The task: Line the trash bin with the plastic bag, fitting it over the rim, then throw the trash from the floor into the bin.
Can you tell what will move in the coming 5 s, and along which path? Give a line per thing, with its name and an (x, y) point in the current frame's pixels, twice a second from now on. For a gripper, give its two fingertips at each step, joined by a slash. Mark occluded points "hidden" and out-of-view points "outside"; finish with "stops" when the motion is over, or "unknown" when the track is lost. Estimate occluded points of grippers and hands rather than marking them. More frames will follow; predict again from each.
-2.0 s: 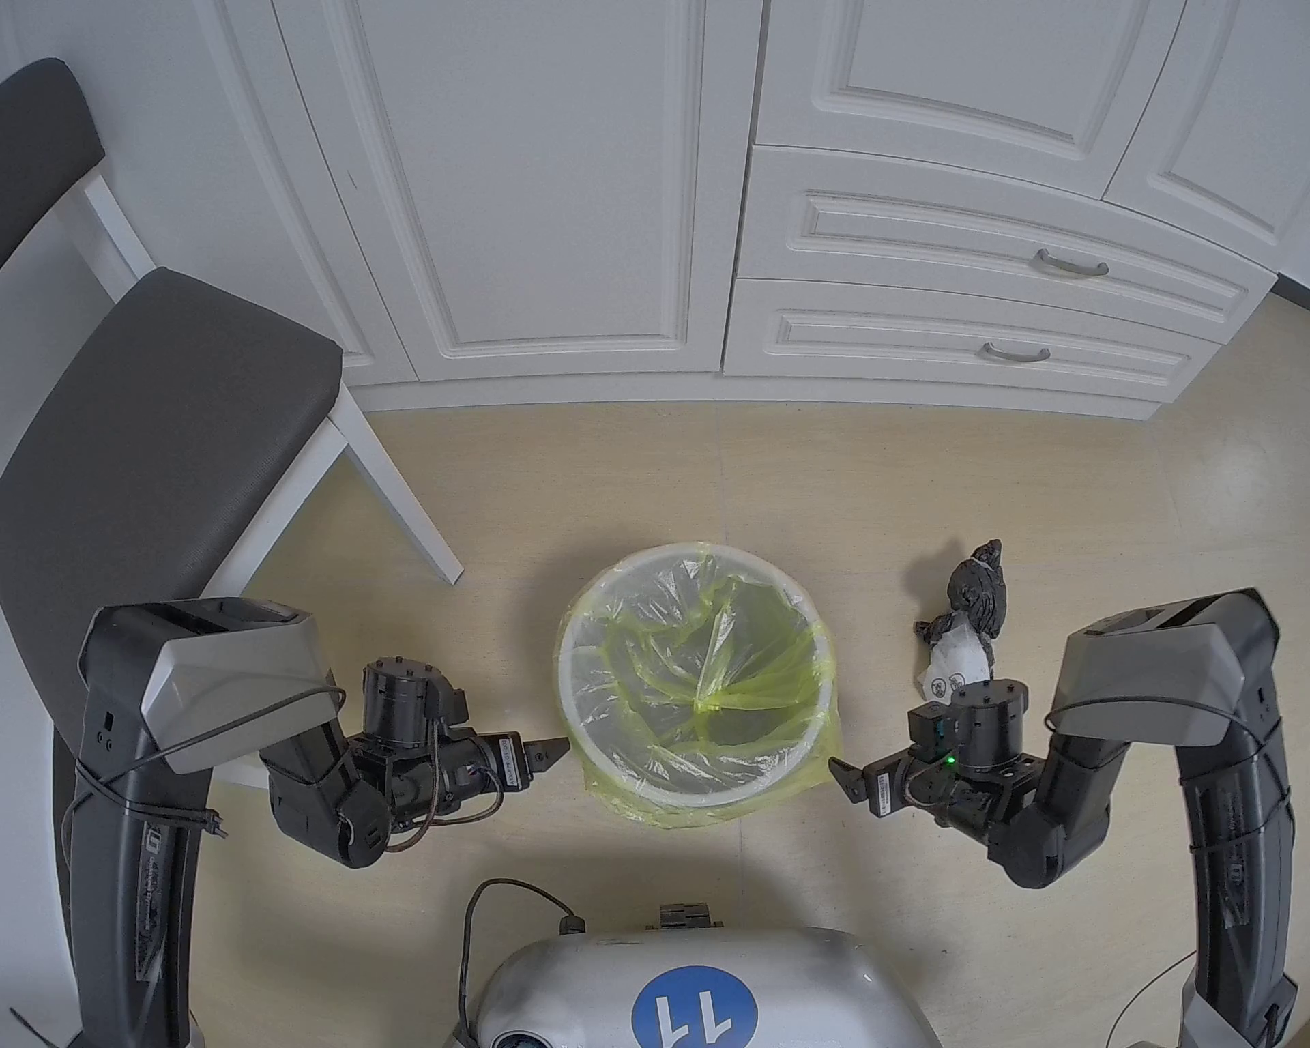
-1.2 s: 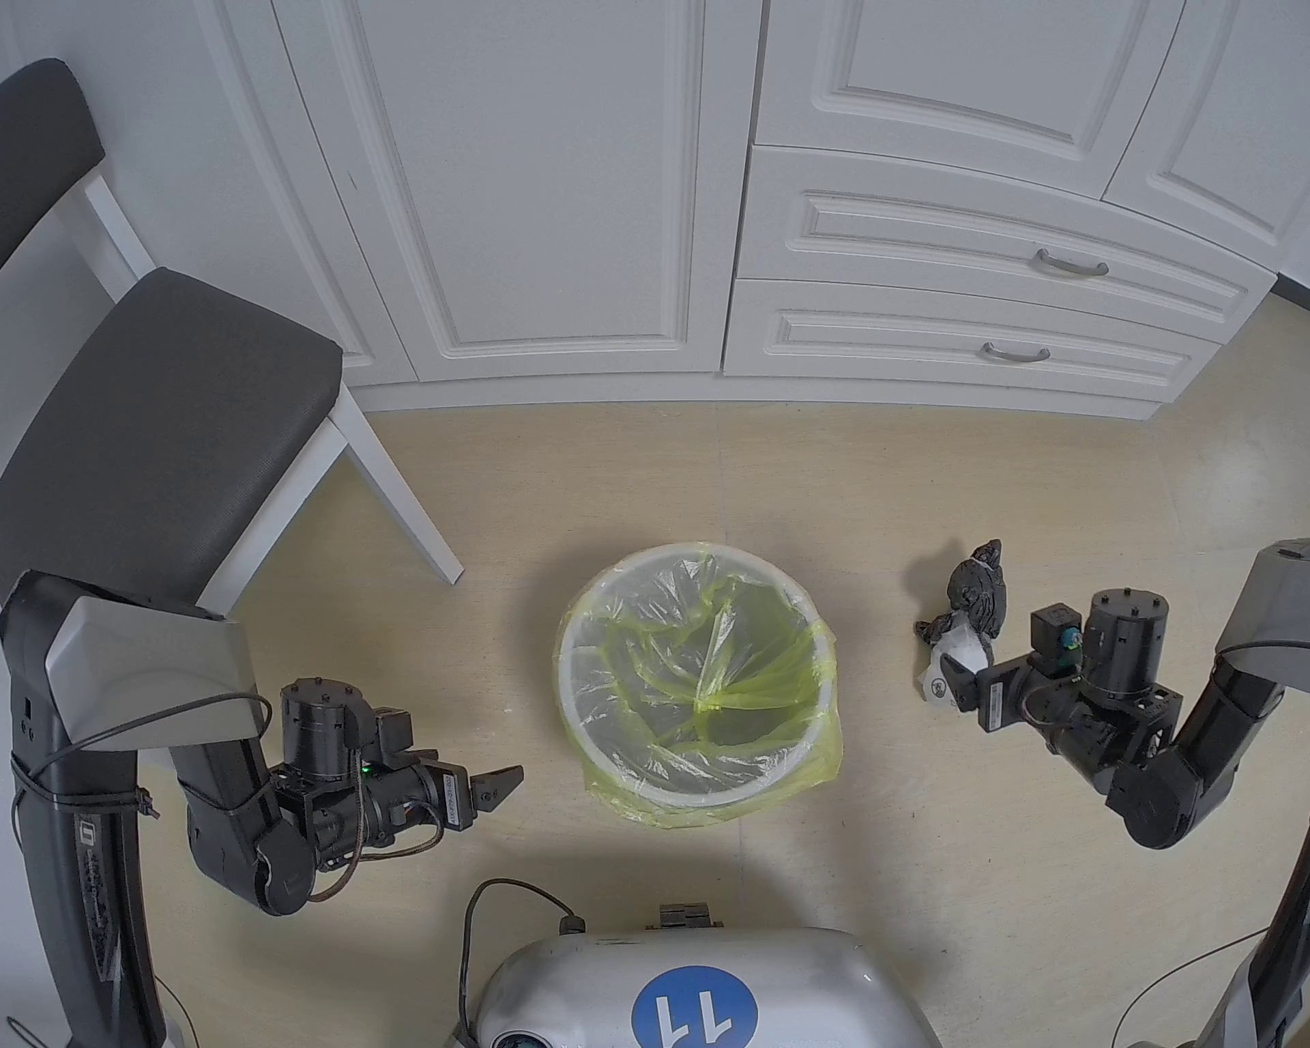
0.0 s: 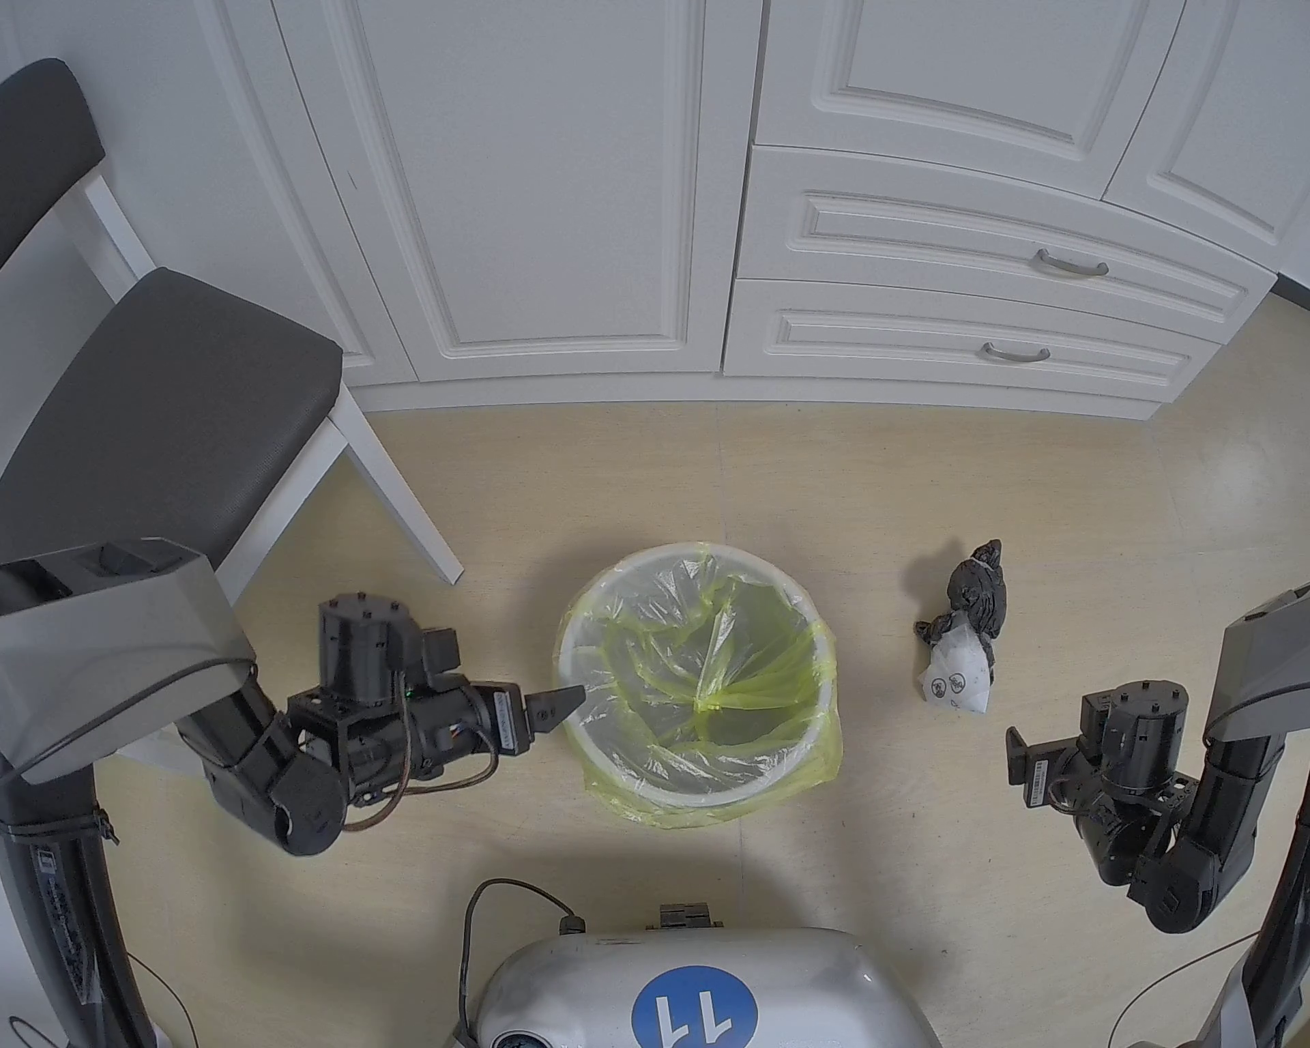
robot's left gripper: (493, 689)/(580, 693) (541, 626)/(637, 612) (558, 664)/(654, 659) (526, 723)/(622, 745) (528, 700)/(623, 721) (522, 700)/(616, 715) (547, 712)/(639, 718) (552, 727)/(639, 740) (545, 718)/(632, 730) (540, 716)/(628, 728) (513, 692)/(605, 707)
robot's right gripper: (1016, 738)/(1107, 720) (1016, 747)/(1108, 728) (1004, 760)/(1095, 739) (1000, 766)/(1092, 743) (992, 756)/(1085, 734) (962, 710)/(1056, 687) (936, 668)/(1024, 658) (830, 655)/(925, 643) (744, 663)/(842, 673) (727, 724)/(825, 724) (764, 729)/(864, 708)

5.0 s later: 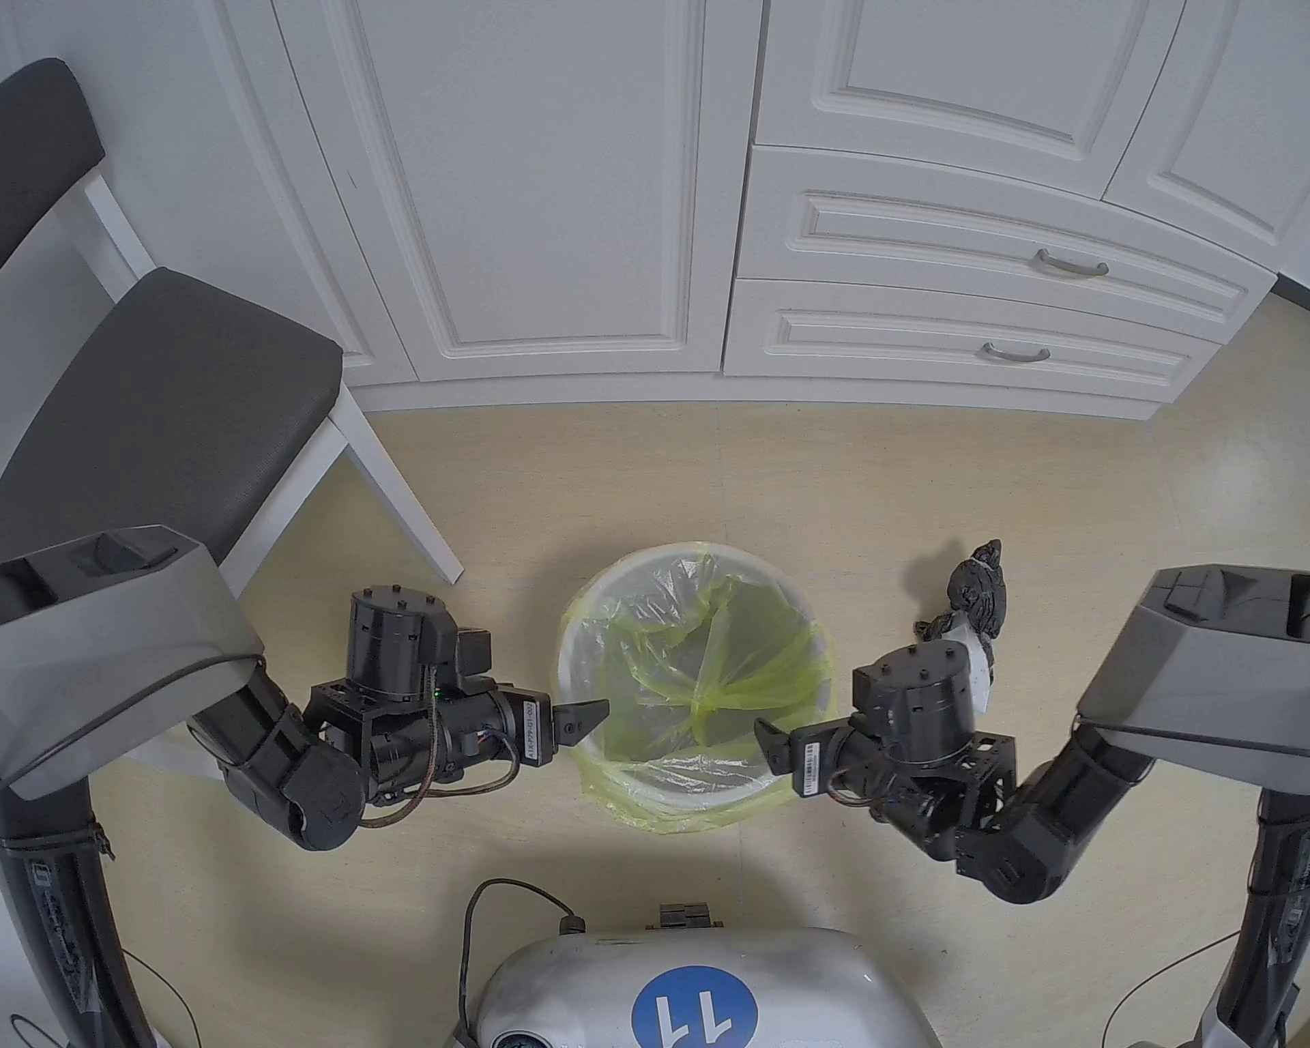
crumpled black and white trash: (964, 630) (964, 630) (964, 630) (964, 630) (964, 630) (964, 630) (964, 630) (964, 630) (966, 636) (977, 657) (979, 670)
robot's left gripper: (513, 692)/(605, 707) (465, 674)/(562, 695) (396, 680)/(499, 711) (305, 625)/(411, 659) (222, 579)/(331, 622) (203, 574)/(314, 623) (183, 555)/(291, 605) (177, 550)/(285, 601) stops
robot's right gripper: (764, 729)/(864, 708) (924, 653)/(1017, 605) (1048, 644)/(1133, 597) (1082, 572)/(1158, 553) (1015, 617)/(1084, 622) (950, 659)/(1011, 679) (949, 631)/(1021, 634) (935, 597)/(994, 613) (926, 643)/(983, 659) (924, 669)/(983, 682) (923, 681)/(982, 693)

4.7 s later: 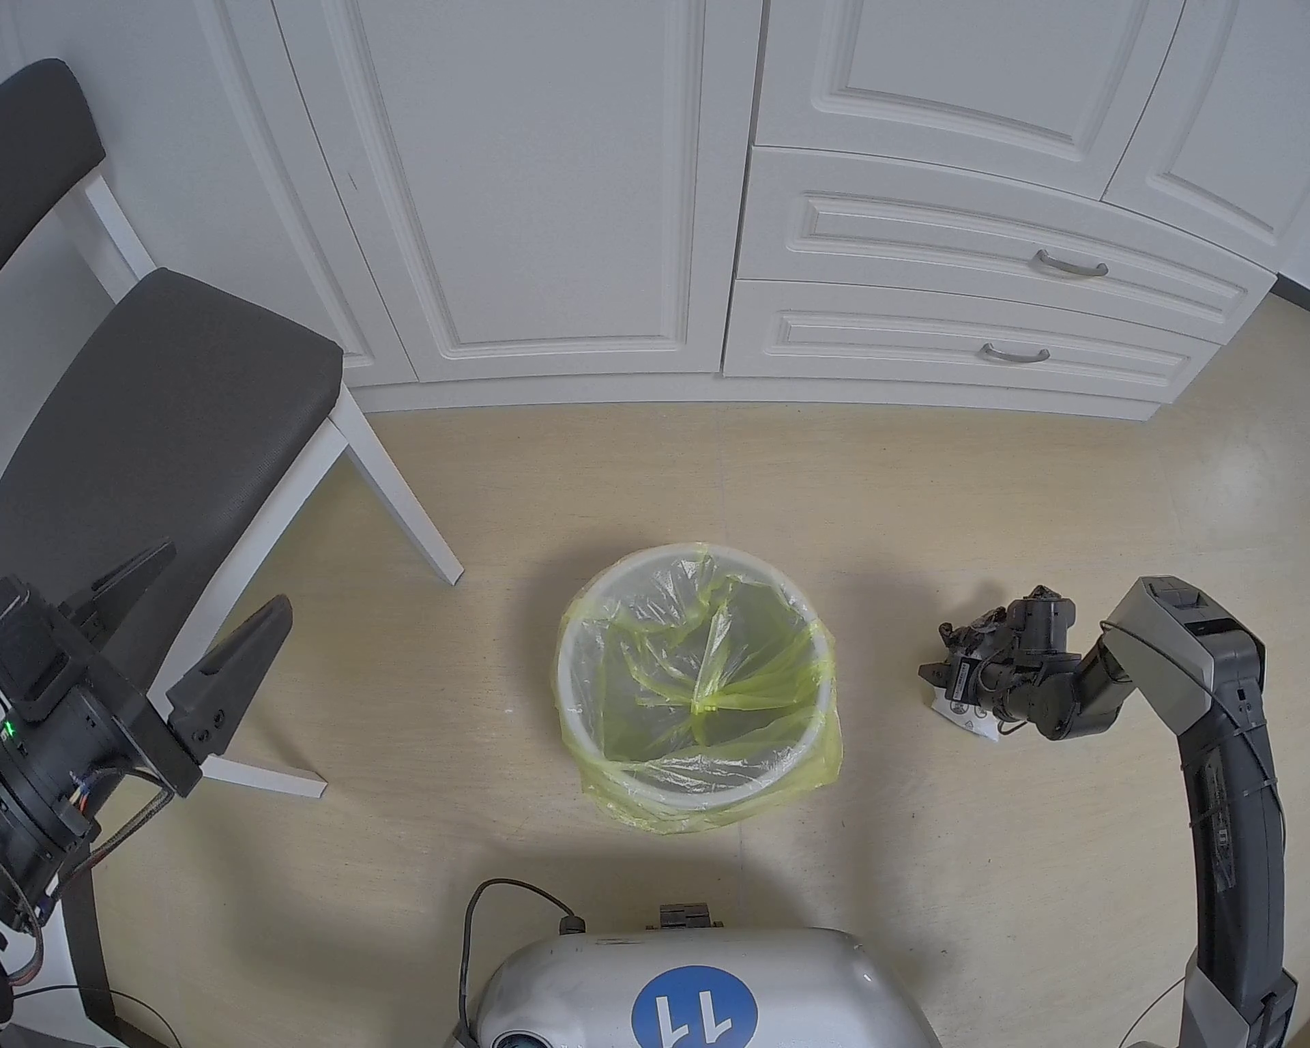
crumpled black and white trash: (982, 667) (976, 671) (987, 652) (971, 624) (916, 581) (861, 539) (769, 582) (735, 617) (739, 645) (729, 733) (733, 682)
robot's left gripper: (172, 552)/(281, 607) (172, 553)/(281, 609) (173, 554)/(281, 611) (167, 549)/(277, 608) (99, 511)/(205, 546) (60, 485)/(166, 521) (52, 476)/(156, 510) (16, 459)/(116, 476) (19, 465)/(119, 483) stops
robot's right gripper: (923, 676)/(981, 688) (935, 685)/(972, 692) (954, 687)/(960, 689) (975, 612)/(982, 613) (951, 452)/(958, 453) (819, 500)/(830, 496) (697, 651)/(707, 645) (676, 677)/(686, 672) (693, 688)/(703, 684) (689, 797)/(697, 791) (693, 743)/(702, 738)

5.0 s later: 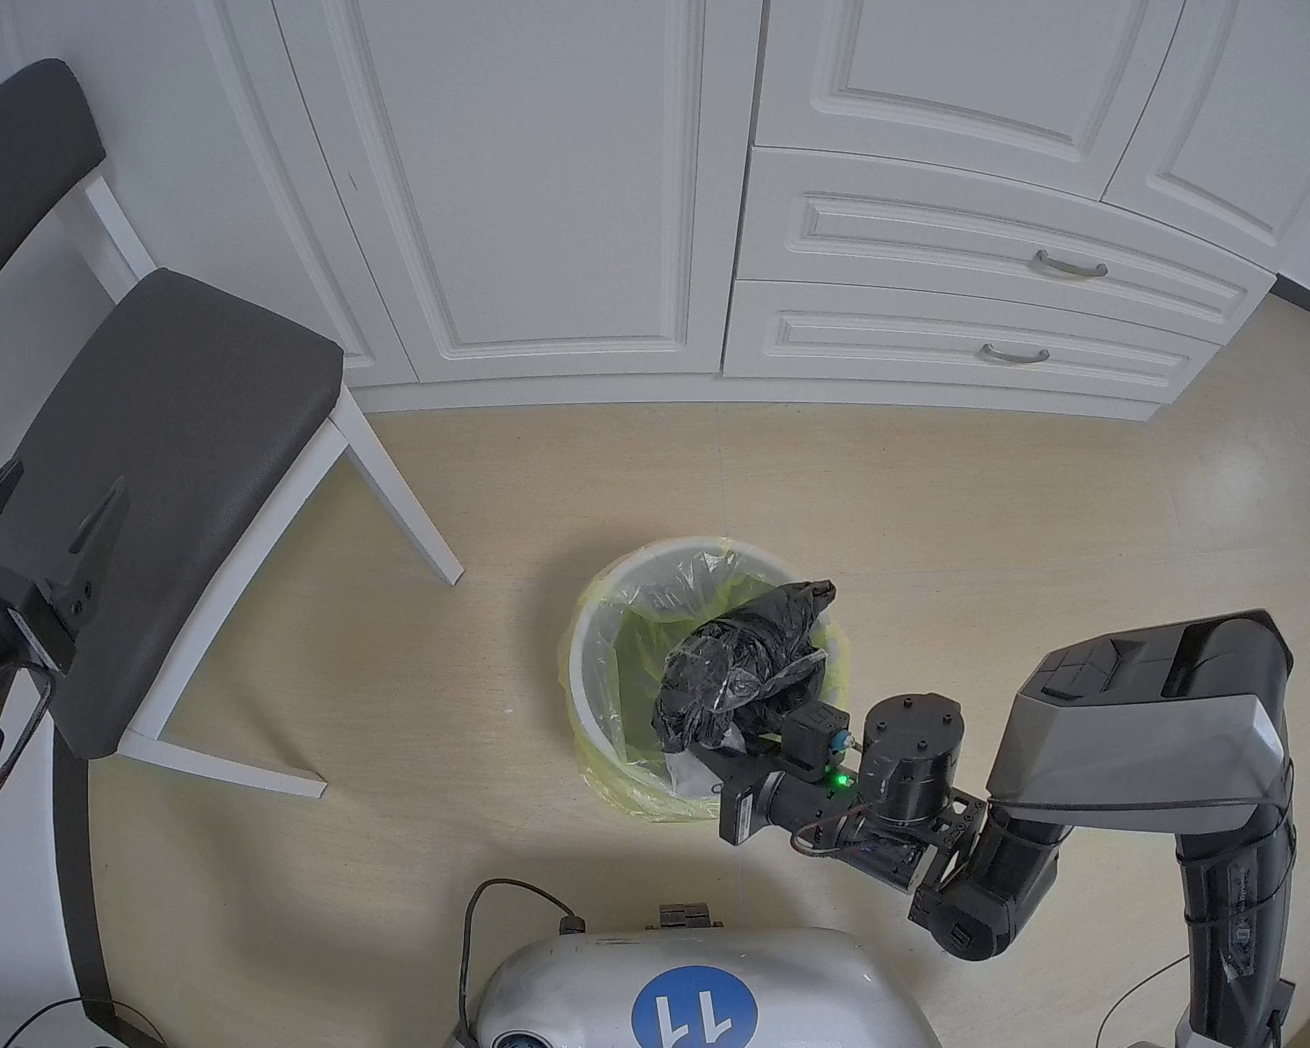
crumpled black and white trash: (733, 682) (752, 640) (755, 640) (744, 681) (741, 662) (743, 654) (742, 641) (741, 625) (734, 625) (726, 629) (709, 627)
robot's right gripper: (693, 743)/(702, 738) (706, 700)/(715, 695) (705, 685)/(714, 682) (701, 746)/(710, 742) (699, 709)/(707, 705) (699, 712)/(708, 709) (704, 693)/(713, 689) (705, 680)/(714, 673) (696, 697)/(705, 690) (690, 694)/(699, 688) (681, 679)/(712, 661)

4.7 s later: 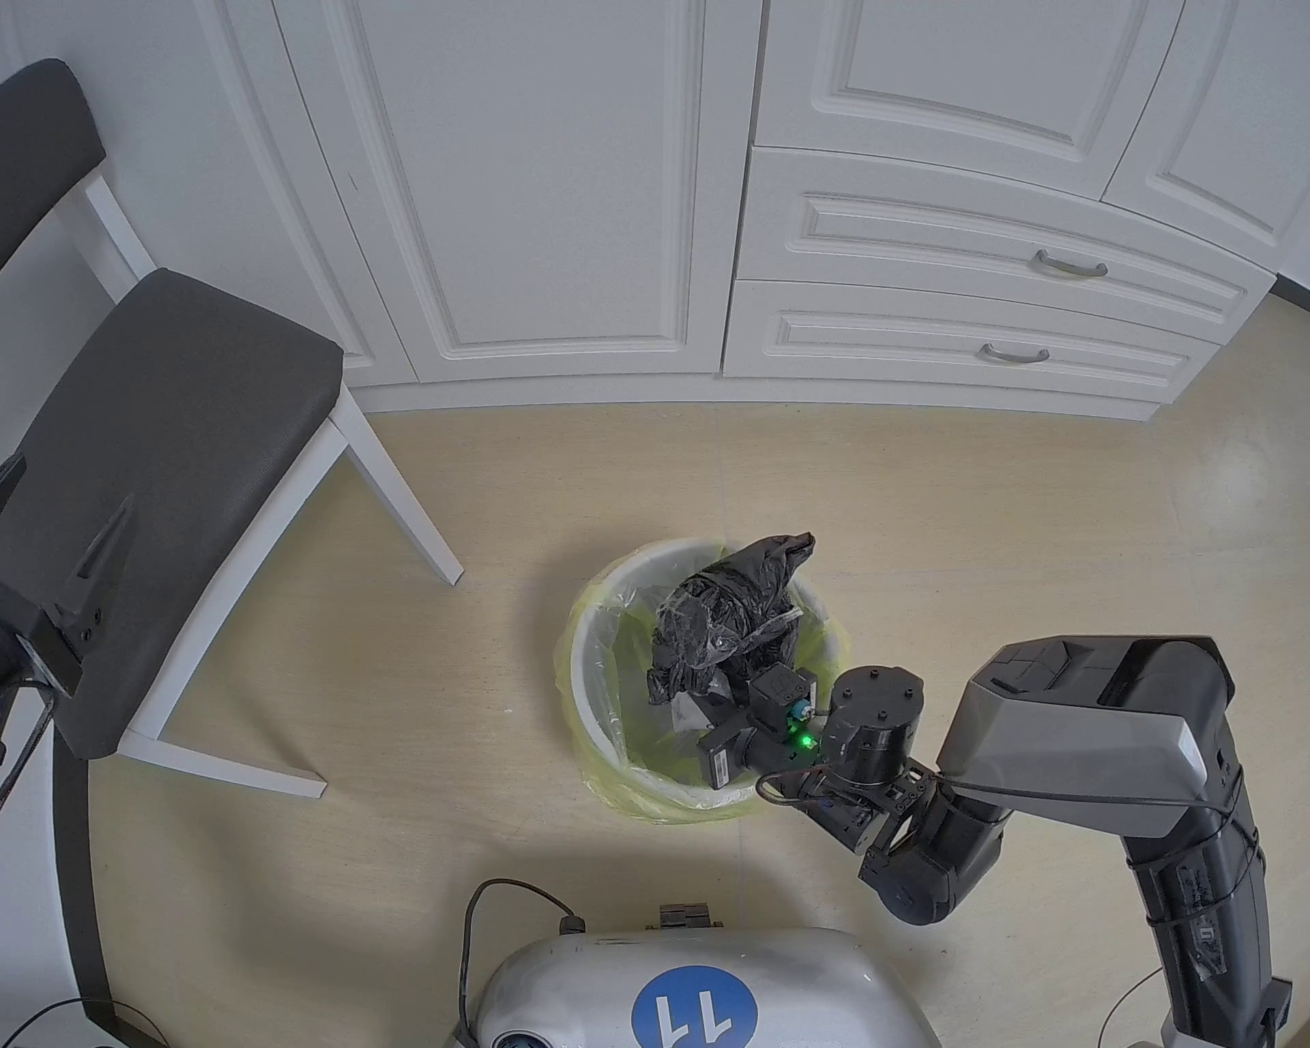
robot's left gripper: (21, 465)/(128, 505) (21, 466)/(127, 506) (20, 468)/(126, 509) (21, 470)/(128, 512) (41, 494)/(154, 555) (29, 488)/(136, 531) outside/(71, 504) outside outside outside outside/(46, 852)
robot's right gripper: (688, 683)/(698, 677) (652, 699)/(738, 647) (655, 692)/(746, 638) (731, 619)/(830, 565) (876, 580)/(975, 542) (1073, 528)/(1164, 523) outside outside outside outside outside

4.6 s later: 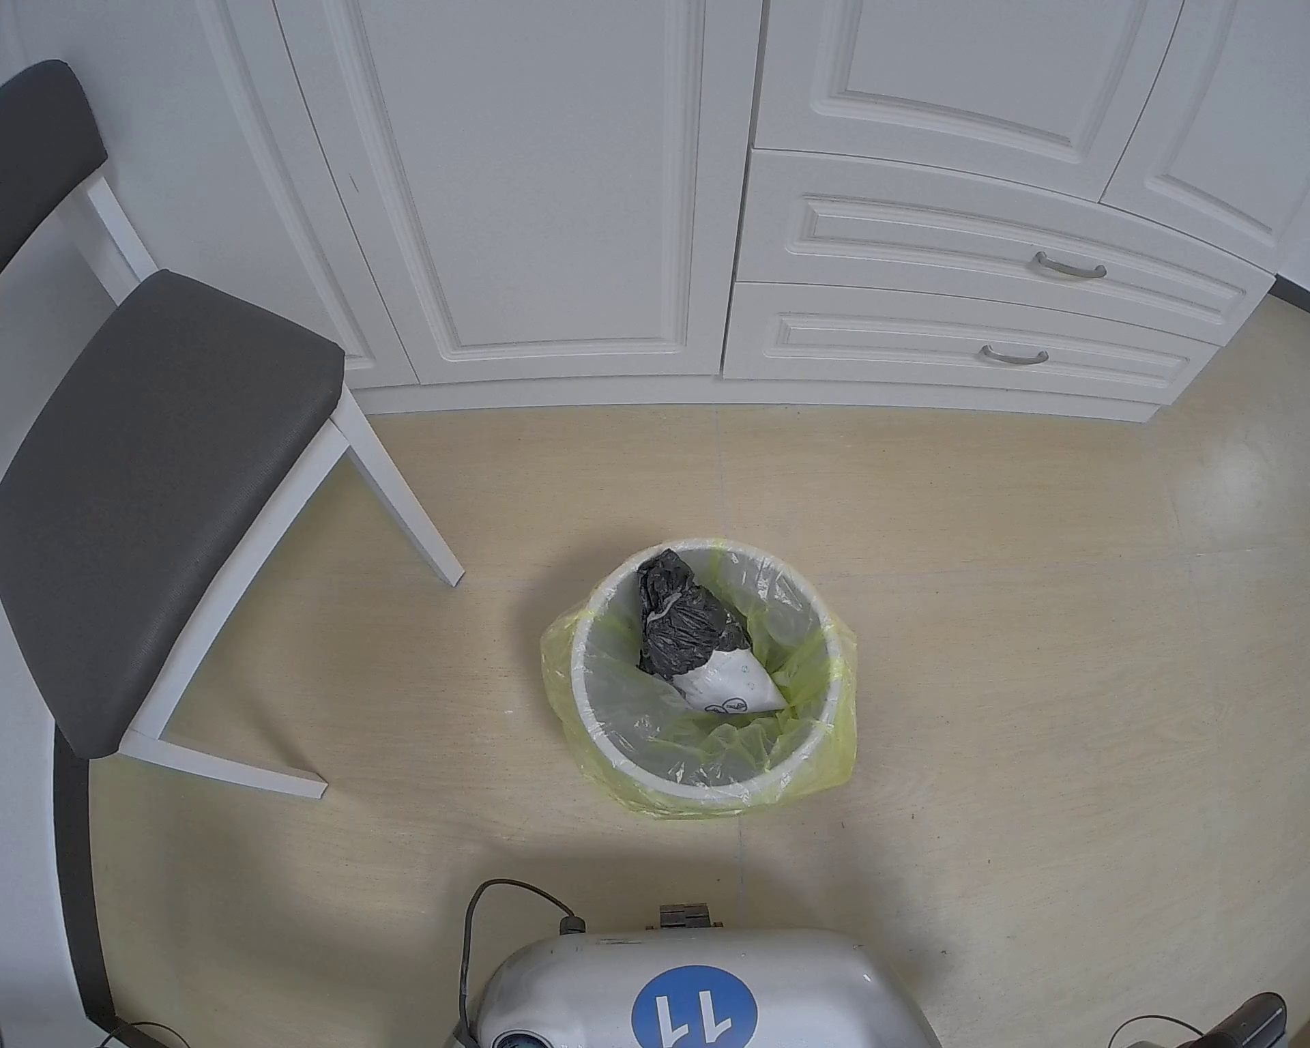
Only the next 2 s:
robot's left gripper: outside outside/(76, 870) (57, 881)/(149, 927) stops
robot's right gripper: outside outside outside (1249, 861)/outside (1210, 902)/(1284, 854)

